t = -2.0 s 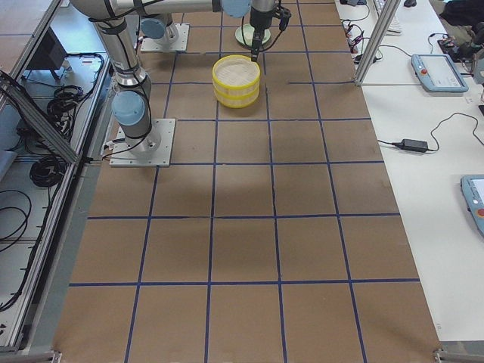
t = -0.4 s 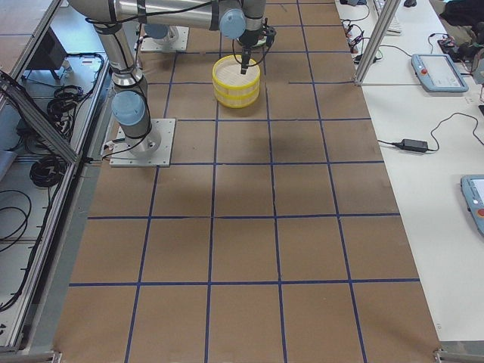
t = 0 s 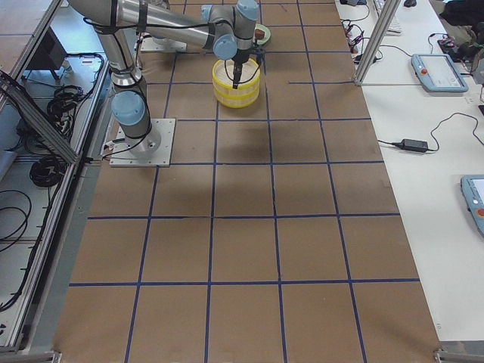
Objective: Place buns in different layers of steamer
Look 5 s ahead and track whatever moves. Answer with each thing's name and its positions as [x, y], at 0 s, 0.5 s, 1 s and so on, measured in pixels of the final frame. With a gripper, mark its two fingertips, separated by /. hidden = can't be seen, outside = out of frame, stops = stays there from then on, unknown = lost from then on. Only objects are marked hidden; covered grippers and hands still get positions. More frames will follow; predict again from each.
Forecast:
yellow steamer layer with pale liner: [236, 76] [236, 76] [236, 76] [239, 71] [243, 67] [246, 63] [248, 66] stops
robot's left gripper: outside/[249, 5] outside/[249, 9] outside/[249, 9] outside/[250, 9] outside/[250, 9] [253, 5]/[252, 14] [262, 15]/[264, 24] [254, 26]/[259, 34] [248, 32]/[255, 39] [246, 36]/[252, 41] [249, 35]/[249, 36]
robot's right gripper: [236, 75]/[235, 88] [234, 82]/[234, 94] [234, 89]/[234, 95] [234, 94]/[234, 95] [237, 87]/[237, 88] [246, 78]/[246, 79] [247, 82]/[247, 84] [245, 85]/[245, 86] stops

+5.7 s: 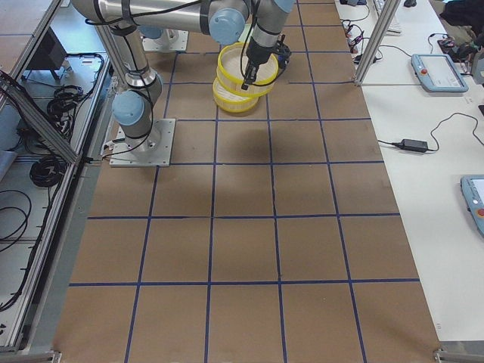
yellow steamer layer with pale liner: [247, 70] [248, 70] [248, 69] [246, 68] [243, 70] [240, 74] [238, 79] stops
robot's left gripper: [255, 40]/[256, 41] [241, 67]/[242, 68] [236, 74]/[237, 77] [250, 50]/[254, 59] [263, 26]/[265, 36] [267, 19]/[268, 27] stops
robot's right gripper: [245, 87]/[244, 88] [245, 87]/[244, 88] [245, 87]/[245, 88] [243, 85]/[243, 86] [240, 81]/[240, 82] [234, 88]/[234, 89] [232, 93]/[232, 94] stops

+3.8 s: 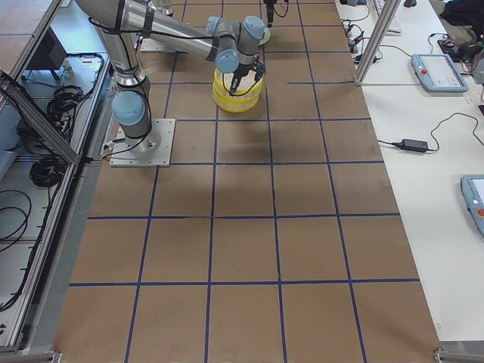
robot's left gripper: [267, 18]/[268, 27] [267, 18]/[268, 27] [267, 18]/[268, 27] [268, 17]/[269, 26] [271, 9]/[271, 19] [268, 11]/[268, 20] [259, 28]/[259, 37] [257, 32]/[257, 39] [258, 29]/[258, 31] [261, 25]/[261, 26] [252, 51]/[252, 52]
robot's right gripper: [231, 94]/[231, 95] [230, 93]/[230, 94] [229, 93]/[229, 95] [235, 87]/[233, 94] [245, 74]/[243, 88] [254, 56]/[252, 70] [264, 49]/[264, 64] stops

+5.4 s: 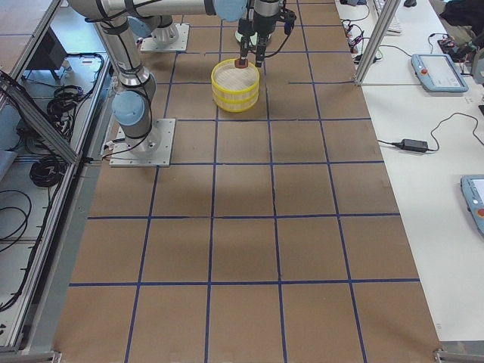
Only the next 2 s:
brown bun: [241, 64] [237, 69] [233, 75] [231, 79] [231, 79]
robot's left gripper: [241, 62]/[242, 63] [237, 63]/[237, 67] [247, 33]/[249, 43] outside/[254, 3] outside

